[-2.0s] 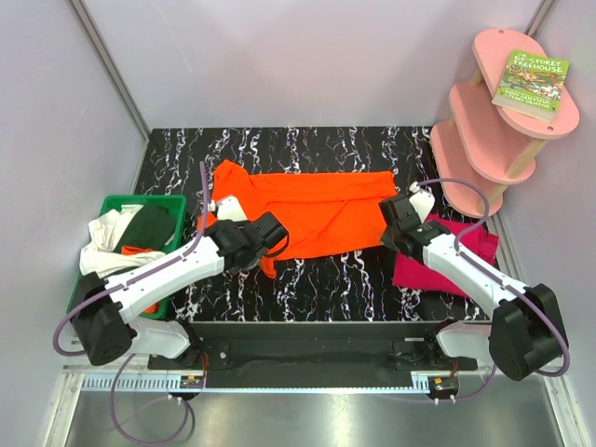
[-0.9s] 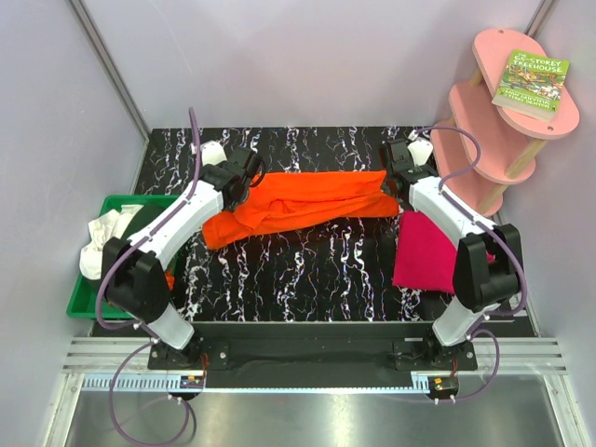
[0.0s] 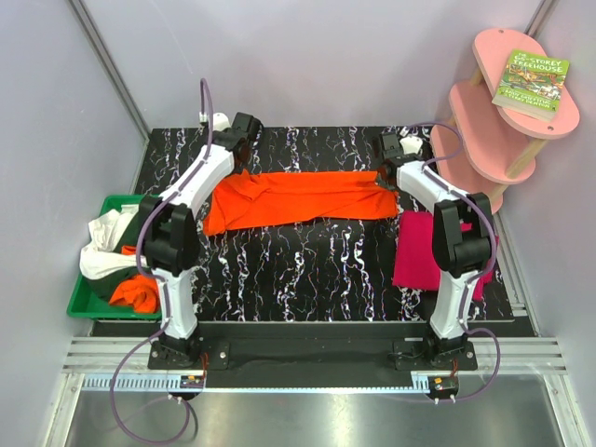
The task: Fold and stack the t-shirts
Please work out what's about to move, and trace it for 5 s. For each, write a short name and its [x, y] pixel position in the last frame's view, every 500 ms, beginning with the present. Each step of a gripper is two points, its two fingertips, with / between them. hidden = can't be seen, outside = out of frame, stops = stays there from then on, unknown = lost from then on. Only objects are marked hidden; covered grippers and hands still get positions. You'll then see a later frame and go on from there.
orange t-shirt: [295, 198] [295, 197] [295, 196] [295, 196] [295, 198] [295, 201] [294, 220] [293, 236] stops
robot's left gripper: [219, 172]/[219, 172] [221, 168]/[221, 168] [211, 173]/[236, 163] [223, 191]/[250, 180] [227, 215]/[252, 205] [226, 229]/[250, 217] [221, 253]/[246, 241] [217, 264]/[245, 252] [232, 251]/[233, 251] [226, 249]/[249, 238] [228, 243]/[245, 232]
robot's right gripper: [391, 186]/[391, 186] [388, 181]/[388, 181] [382, 176]/[393, 181] [383, 181]/[389, 185] [378, 200]/[384, 203] [378, 209]/[384, 211] [377, 230]/[383, 232] [376, 225]/[386, 229] [374, 196]/[381, 199] [371, 209]/[379, 212] [369, 216]/[377, 219]

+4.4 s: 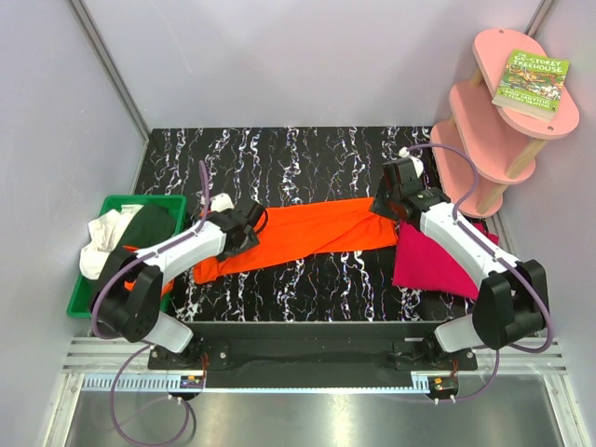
orange t-shirt: [293, 236] [293, 236] [293, 236] [293, 236] [293, 236] [293, 236] [293, 236] [292, 232] [292, 224] [294, 215] [302, 217]
robot's left gripper: [225, 254]/[246, 244] [227, 246]/[245, 235] [237, 238]/[243, 235] [242, 228]/[242, 228] [248, 207]/[248, 207] [236, 211]/[259, 201] [224, 239]/[246, 228] [219, 258]/[241, 248] [222, 241]/[243, 233] [226, 217]/[246, 210] [243, 193]/[263, 188]
robot's right gripper: [372, 207]/[380, 210] [370, 215]/[378, 217] [369, 219]/[377, 222] [368, 220]/[377, 222] [370, 220]/[378, 223] [370, 221]/[378, 223] [366, 231]/[374, 233] [364, 233]/[372, 236] [365, 237]/[372, 240] [357, 246]/[365, 249] [338, 270]/[347, 272]

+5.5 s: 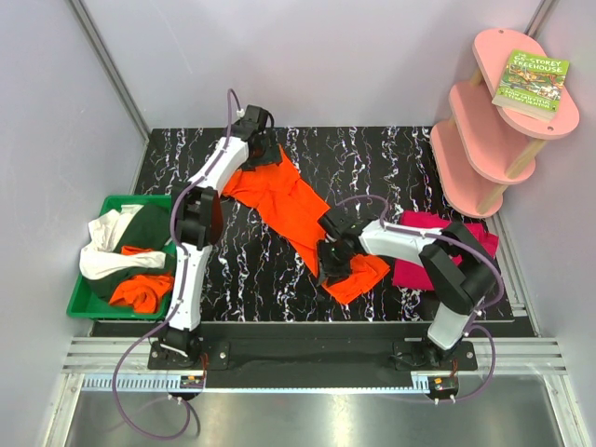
robot's left gripper: [255, 170]/[276, 164] [239, 194]/[262, 188] [238, 212]/[259, 205] [244, 200]/[265, 194] [254, 185]/[277, 179] [257, 185]/[281, 180] [265, 218]/[294, 212] [274, 276]/[303, 269] [286, 286]/[315, 278] stops
robot's right gripper: [318, 283]/[327, 284] [323, 232]/[334, 232] [339, 257]/[348, 257] [337, 278]/[346, 277] [308, 289]/[317, 287] [291, 283]/[300, 281] [336, 237]/[348, 237] [351, 260]/[364, 260] [357, 276]/[370, 277] [351, 273]/[364, 275] [349, 279]/[359, 280]

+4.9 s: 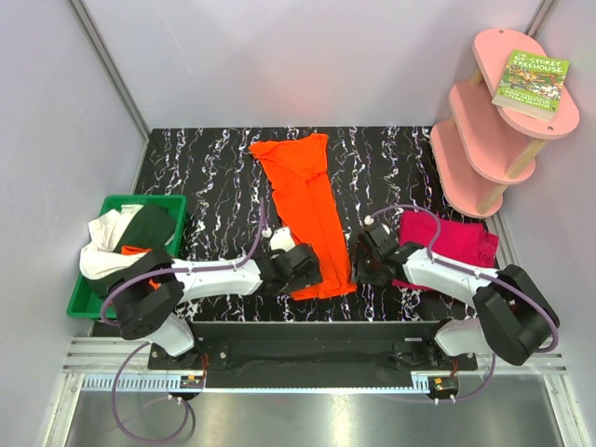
orange t-shirt: [307, 216] [307, 216] [307, 218] [306, 219] [305, 219] [303, 219] [302, 216] [301, 204] [300, 198] [301, 196] [301, 194]
robot's left gripper: [289, 286]/[318, 277] [289, 287]/[314, 279] [290, 295]/[309, 290] [298, 297]/[298, 297] [284, 307]/[284, 307] [275, 301]/[275, 301] [273, 278]/[273, 278] [270, 239]/[270, 239] [270, 208]/[270, 208] [274, 196]/[274, 196] [277, 191]/[277, 191]
robot's right gripper: [350, 280]/[362, 281] [354, 282]/[354, 282] [353, 286]/[353, 286] [351, 287]/[351, 287] [336, 304]/[336, 304] [337, 290]/[337, 290] [336, 271]/[336, 271] [335, 232]/[335, 232] [332, 202]/[332, 202] [333, 194]/[333, 194] [334, 193]/[334, 193]

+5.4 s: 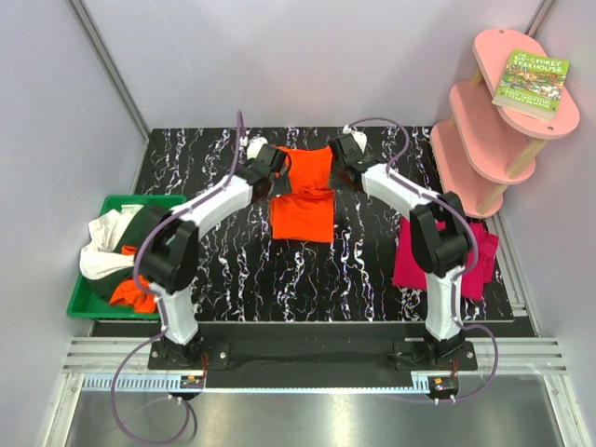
robot's left gripper: [254, 196]/[282, 189] [289, 219]/[289, 219] [290, 225]/[290, 225] [289, 228]/[290, 228] [288, 229]/[288, 229] [287, 229]/[289, 229] [287, 230]/[289, 230] [286, 232]/[288, 232] [270, 219]/[289, 217] [261, 243]/[280, 240] [262, 241]/[280, 237]
robot's right gripper: [333, 184]/[343, 185] [324, 212]/[324, 212] [313, 195]/[313, 195] [320, 176]/[320, 176] [321, 186]/[321, 186] [311, 205]/[311, 205] [309, 195]/[309, 195] [311, 176]/[311, 176] [322, 166]/[341, 168] [324, 241]/[342, 242] [322, 242]/[337, 244]

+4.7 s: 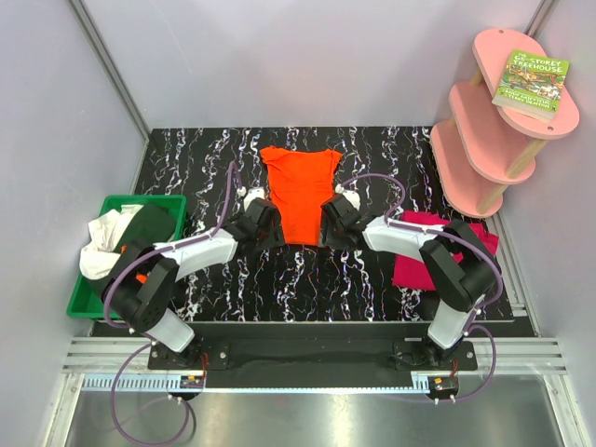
orange t-shirt: [301, 196] [301, 196] [301, 196] [301, 196] [300, 205] [302, 242] [302, 257] [302, 247] [303, 239] [302, 230] [299, 218]
robot's left gripper: [262, 241]/[281, 237] [263, 244]/[280, 241] [265, 243]/[282, 240] [273, 243]/[274, 242] [275, 249]/[275, 249] [282, 299]/[282, 299] [284, 319]/[284, 319] [279, 276]/[279, 276] [273, 238]/[273, 238] [270, 212]/[270, 212] [267, 198]/[267, 198]
robot's right gripper: [322, 242]/[339, 244] [326, 243]/[334, 244] [328, 242]/[328, 242] [328, 242]/[328, 242] [330, 247]/[330, 247] [341, 290]/[341, 290] [345, 312]/[345, 312] [348, 269]/[348, 269] [341, 228]/[341, 228] [334, 201]/[334, 201] [328, 185]/[328, 185]

